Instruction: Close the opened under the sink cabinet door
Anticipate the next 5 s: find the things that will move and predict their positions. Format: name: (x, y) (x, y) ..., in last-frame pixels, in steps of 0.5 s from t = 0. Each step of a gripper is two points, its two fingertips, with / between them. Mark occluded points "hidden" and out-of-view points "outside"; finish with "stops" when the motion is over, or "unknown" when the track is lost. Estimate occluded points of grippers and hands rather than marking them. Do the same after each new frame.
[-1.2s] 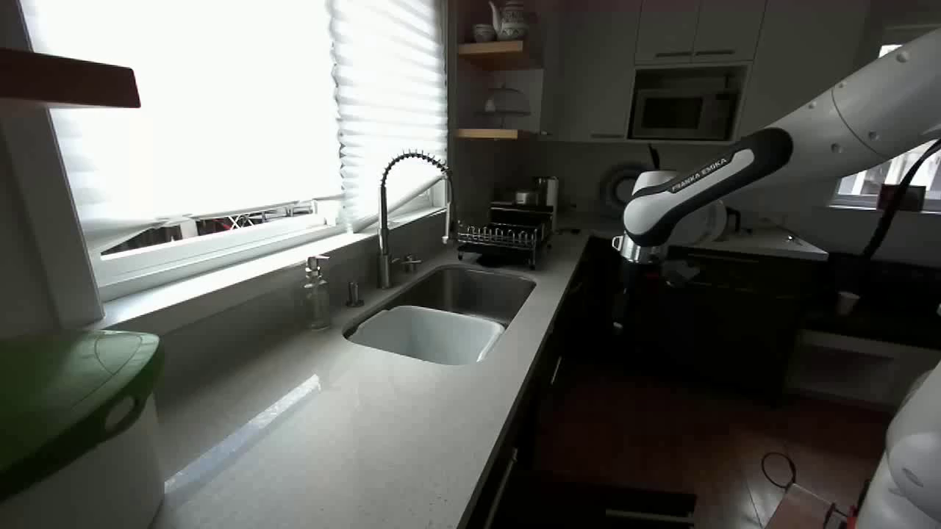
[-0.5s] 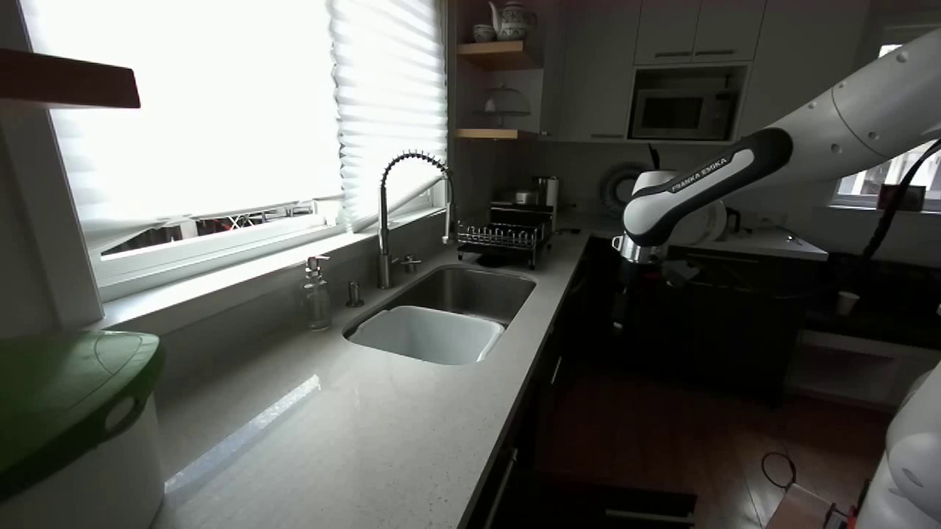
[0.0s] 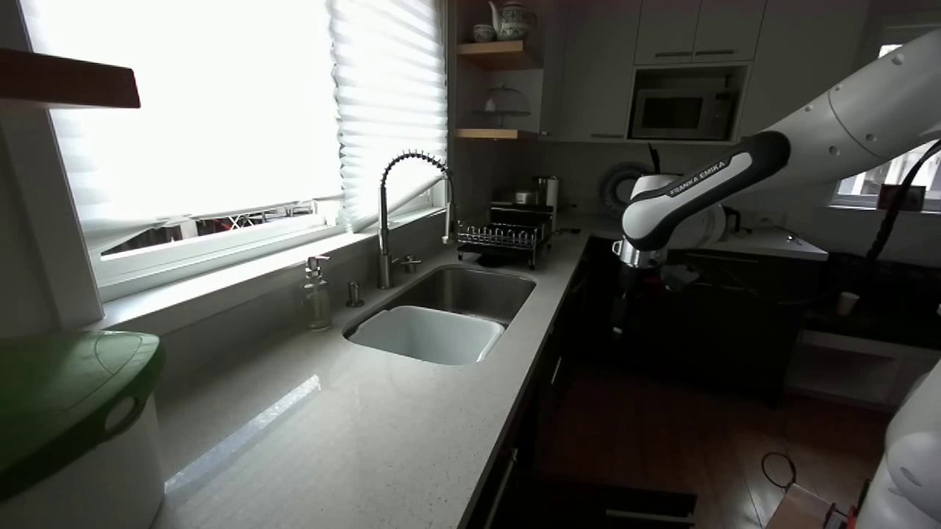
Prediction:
gripper: (635, 331)/(620, 342) (675, 386)/(649, 400) (700, 420)/(665, 435) (695, 414)/(660, 429) (701, 437)/(662, 450) (708, 479)/(663, 487) (693, 506)/(647, 505) (675, 504)/(632, 503) (660, 491)/(620, 492) (648, 478)/(613, 483) (648, 477)/(612, 483)

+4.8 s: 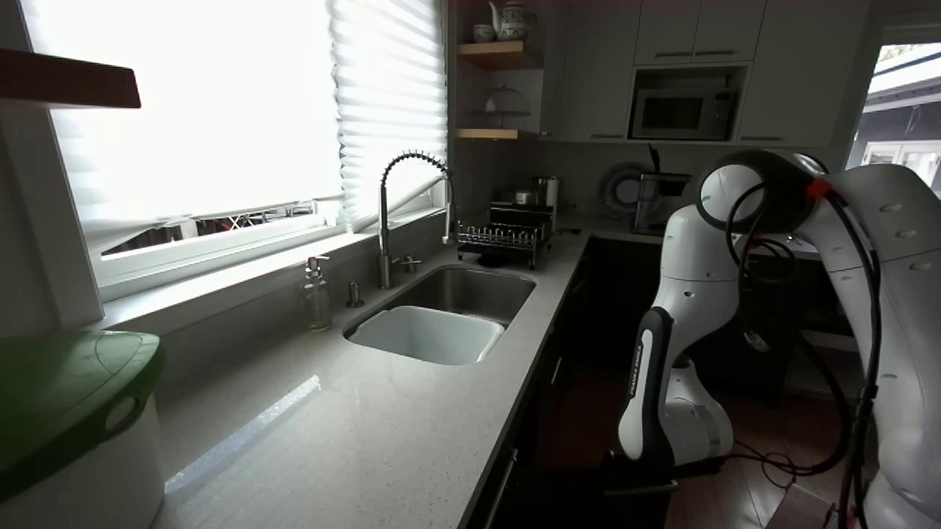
dark cabinet door: (597, 507) (590, 501) (569, 479) (549, 450) (538, 428) stops
gripper: (648, 478)/(613, 484) (641, 466)/(607, 473) (610, 438)/(582, 449) (573, 414)/(552, 430) (558, 403)/(541, 422) (554, 389)/(539, 409) (586, 379)/(567, 396) (631, 384)/(608, 399) (642, 366)/(617, 379) (650, 330)/(623, 342) unknown

